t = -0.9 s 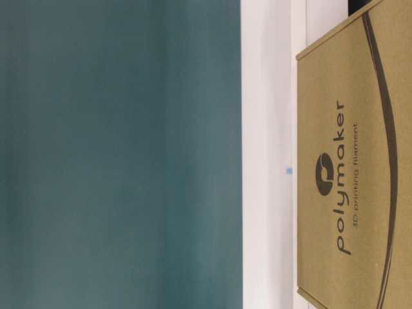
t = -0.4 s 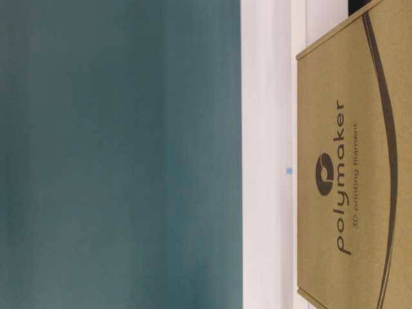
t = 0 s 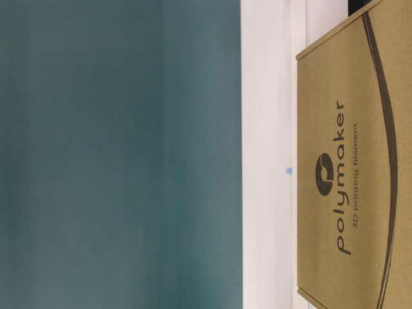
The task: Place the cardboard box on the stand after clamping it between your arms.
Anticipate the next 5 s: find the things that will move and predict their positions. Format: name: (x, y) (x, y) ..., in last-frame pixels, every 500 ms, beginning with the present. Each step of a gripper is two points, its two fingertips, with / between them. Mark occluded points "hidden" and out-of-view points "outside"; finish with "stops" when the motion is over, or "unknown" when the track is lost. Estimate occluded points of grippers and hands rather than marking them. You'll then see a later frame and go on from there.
brown cardboard box: (370, 166) (370, 166) (370, 166) (362, 167) (353, 169) (273, 166) (228, 165) (236, 167) (244, 168) (245, 173) (245, 176)
left gripper: outside outside outside outside outside outside (210, 294)/(216, 300) (227, 276)/(232, 283) (233, 272)/(237, 278) (229, 276)/(233, 282) (217, 283)/(222, 289)
right gripper: outside outside (380, 14)/(386, 7) (371, 26)/(377, 17) (361, 37)/(367, 27) (264, 42)/(270, 32) (214, 48)/(221, 38) (234, 57)/(241, 48) (241, 69)/(247, 60) (240, 78)/(246, 69) (225, 76)/(231, 68)

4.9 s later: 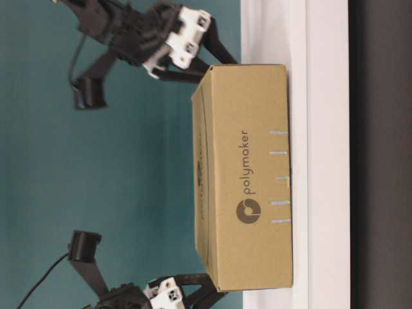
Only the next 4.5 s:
left gripper: (229, 281)/(233, 286) (154, 296)/(166, 301) outside outside outside outside outside outside outside outside
right gripper: (238, 81)/(243, 73) (161, 46)/(173, 46) outside outside outside outside outside outside outside outside

